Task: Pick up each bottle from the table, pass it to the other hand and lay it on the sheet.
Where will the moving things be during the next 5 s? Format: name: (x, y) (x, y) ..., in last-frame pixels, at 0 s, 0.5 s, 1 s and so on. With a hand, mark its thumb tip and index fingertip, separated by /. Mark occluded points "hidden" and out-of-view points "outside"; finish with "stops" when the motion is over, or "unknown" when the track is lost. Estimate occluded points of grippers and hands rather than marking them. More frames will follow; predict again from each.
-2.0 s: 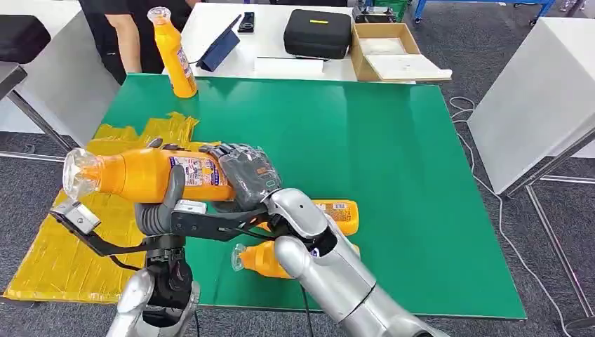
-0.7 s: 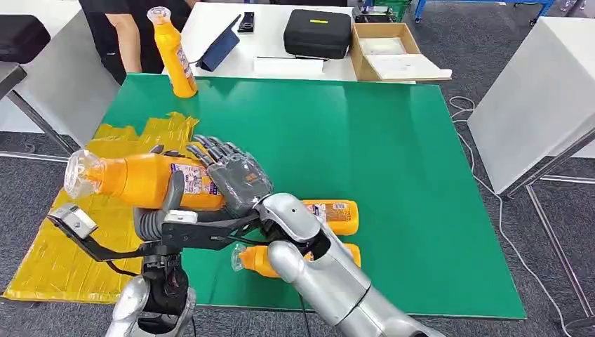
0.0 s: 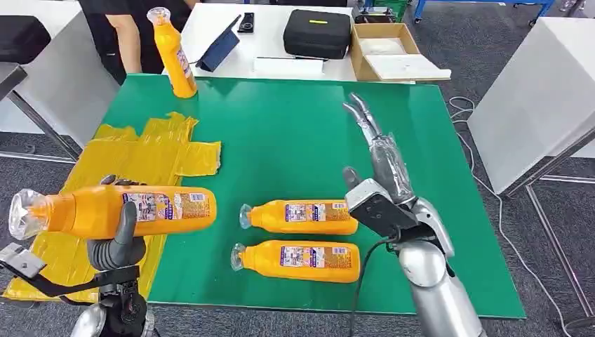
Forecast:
orange juice bottle: (118, 211) (125, 211) (144, 205) (156, 197) (168, 189) (186, 180) (189, 177) (186, 182) (160, 165) (105, 108) (98, 75)
left robot hand: (130, 203)/(109, 178) (159, 203)/(123, 179) (165, 223)/(167, 184) (176, 215)/(173, 171) (186, 207)/(179, 158) (185, 188)/(168, 141) (134, 156)/(104, 109) (77, 137)/(45, 88) (78, 147)/(45, 98) (76, 158)/(38, 108) (75, 157)/(36, 107)
right robot hand: (348, 169)/(345, 104) (416, 196)/(403, 144) (418, 209)/(401, 154) (405, 211)/(387, 150) (392, 212)/(374, 146) (364, 216)/(356, 149) (323, 228)/(326, 166) (309, 243)/(303, 187) (311, 253)/(313, 193) (314, 273)/(318, 209) (314, 284)/(317, 222)
human hand on the left: outside outside outside outside outside outside outside (149, 121)/(137, 133) (142, 144)/(118, 158) (109, 88)/(98, 105) (111, 67)/(110, 86)

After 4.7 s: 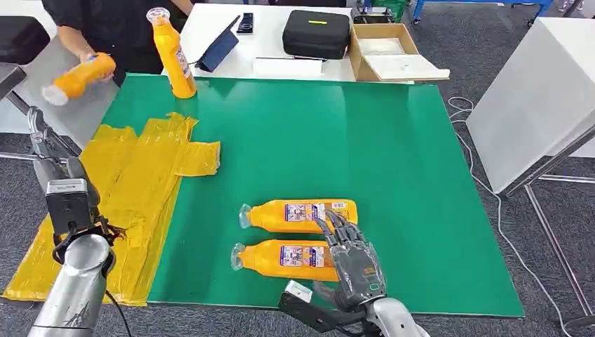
orange juice bottle: (81, 77) (110, 74) (139, 71) (145, 70) stops
orange juice bottle: (298, 261) (298, 261) (298, 261) (298, 260) (297, 259) (296, 255) (295, 252) (295, 252) (296, 225) (305, 195) (306, 148)
orange juice bottle: (301, 216) (301, 216) (301, 216) (301, 215) (300, 214) (296, 210) stops
left robot hand: (74, 159)/(35, 109) (75, 155)/(37, 106) (75, 152)/(38, 103) (74, 151)/(36, 103) (71, 151)/(34, 104) (74, 147)/(38, 98) (78, 141)/(43, 91) (80, 138)/(47, 90) (85, 147)/(60, 101) (80, 162)/(80, 118) (139, 177)/(156, 139)
right robot hand: (314, 284)/(316, 220) (314, 284)/(317, 224) (313, 284)/(319, 228) (313, 283)/(319, 229) (312, 282)/(320, 228) (311, 278)/(315, 232) (310, 277)/(313, 233) (310, 276)/(313, 234) (324, 255)/(324, 210) (339, 233)/(336, 183) (341, 191)/(338, 141)
human hand on the left: (97, 58)/(95, 76) (120, 73)/(119, 93) (144, 88)/(144, 110) (144, 84)/(143, 103) (138, 76)/(135, 89) outside outside outside outside outside outside

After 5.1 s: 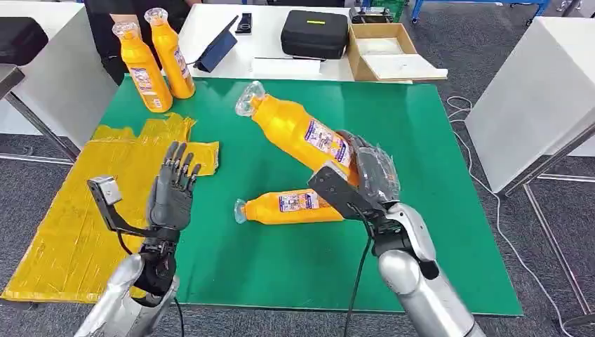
orange juice bottle: (306, 138) (270, 152) (224, 173) (198, 190) (189, 194) (183, 193) (182, 192) (183, 194) (175, 196) (144, 199) (100, 174)
left robot hand: (154, 180)/(174, 143) (193, 183)/(187, 152) (208, 183)/(178, 158) (189, 183)/(171, 144) (176, 184)/(167, 157) (169, 182)/(159, 159) (171, 179)/(162, 156) (172, 177)/(164, 155) (154, 178)/(147, 156) (110, 182)/(107, 163) (99, 156)/(67, 143)
right robot hand: (340, 182)/(337, 132) (308, 192)/(303, 142) (263, 209)/(259, 157) (240, 226)/(238, 172) (231, 230)/(230, 176) (226, 230)/(224, 175) (223, 232)/(221, 173) (228, 224)/(231, 159) (246, 184)/(271, 128) (346, 144)/(377, 79) (398, 160)/(432, 91)

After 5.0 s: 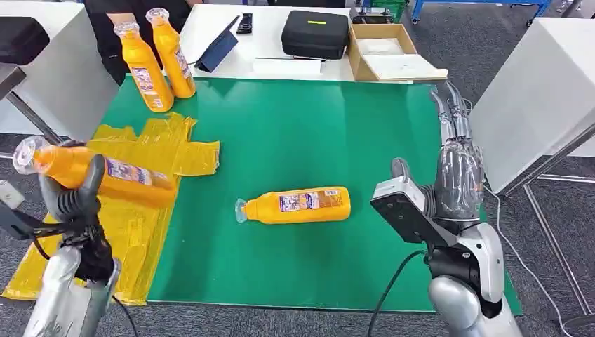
orange juice bottle: (100, 174) (111, 177) (103, 188) (91, 187) (90, 182) (96, 183) stops
left robot hand: (99, 156)/(67, 143) (152, 160)/(145, 140) (162, 179)/(161, 161) (171, 185)/(156, 140) (112, 142)/(82, 115) (48, 149)/(73, 107) (58, 167)/(80, 122) (68, 184)/(86, 138) (58, 191)/(76, 144) (54, 191)/(73, 145) (51, 188)/(70, 143)
right robot hand: (398, 160)/(432, 91) (394, 171)/(422, 104) (386, 176)/(410, 108) (378, 175)/(401, 108) (353, 181)/(366, 118) (346, 193)/(360, 143) (330, 200)/(344, 156) (314, 208)/(328, 168) (311, 222)/(322, 178) stops
human hand on the left: outside outside outside outside outside (195, 35)/(202, 45) (196, 36)/(203, 46) (196, 37)/(205, 47) (197, 37)/(205, 47) (196, 36)/(205, 47) (186, 25)/(192, 34)

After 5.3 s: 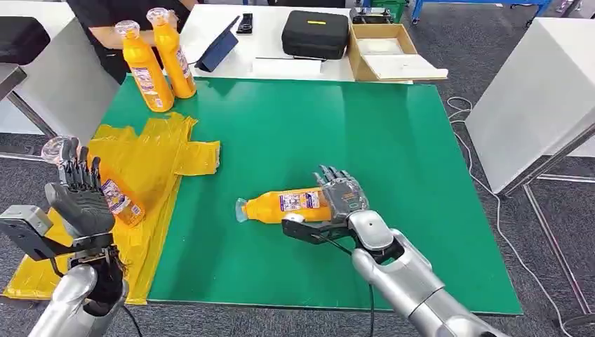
orange juice bottle: (96, 183) (96, 183) (96, 176) (99, 127) (107, 74) (120, 66) (133, 59) (140, 54) stops
orange juice bottle: (295, 206) (295, 206) (295, 206) (295, 206) (295, 206) (296, 207) (297, 207) (298, 208) (298, 200) (293, 177) (281, 153)
left robot hand: (48, 185)/(67, 140) (51, 178)/(70, 132) (57, 174)/(77, 127) (63, 180)/(81, 132) (61, 191)/(79, 142) (56, 200)/(76, 149) (51, 208)/(72, 155) (49, 212)/(72, 158) (53, 206)/(78, 155) (75, 200)/(100, 152) (127, 199)/(141, 154)
right robot hand: (309, 222)/(314, 173) (310, 221)/(315, 177) (312, 221)/(318, 179) (314, 221)/(319, 182) (315, 222)/(319, 185) (316, 224)/(321, 187) (317, 225)/(323, 190) (318, 227)/(324, 191) (321, 220)/(326, 183) (324, 202)/(326, 161) (319, 185)/(318, 139)
human hand on the left: (173, 13)/(177, 21) (146, 113)/(131, 120) (126, 166)/(103, 175) (118, 130)/(104, 147) (114, 97)/(109, 120) (115, 104)/(108, 125) (116, 110)/(107, 131) (116, 114)/(106, 134) outside outside outside

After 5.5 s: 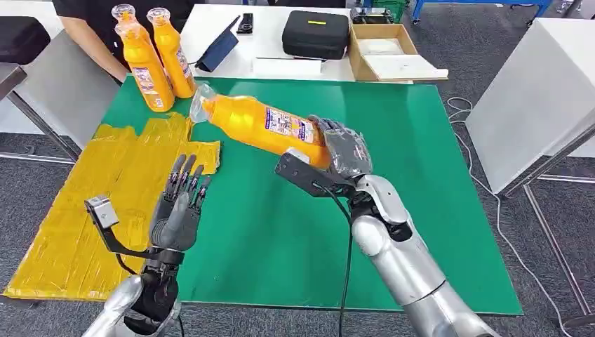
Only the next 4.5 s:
orange juice bottle: (268, 129) (250, 141) (232, 152) (214, 164) (198, 171) (185, 176) (177, 177) (169, 179) (150, 186) (137, 192)
left robot hand: (178, 197)/(182, 155) (186, 187)/(179, 148) (194, 177)/(177, 141) (202, 168)/(174, 134) (203, 169)/(175, 135) (201, 169)/(177, 139) (195, 166)/(179, 145) (185, 166)/(171, 147) (162, 173)/(148, 154) (145, 181)/(129, 161)
right robot hand: (314, 168)/(310, 117) (295, 177)/(293, 127) (276, 187)/(276, 137) (258, 197)/(258, 147) (244, 207)/(245, 156) (233, 214)/(234, 163) (227, 217)/(228, 166) (222, 219)/(221, 167) (219, 226)/(223, 169) (223, 233)/(234, 172)

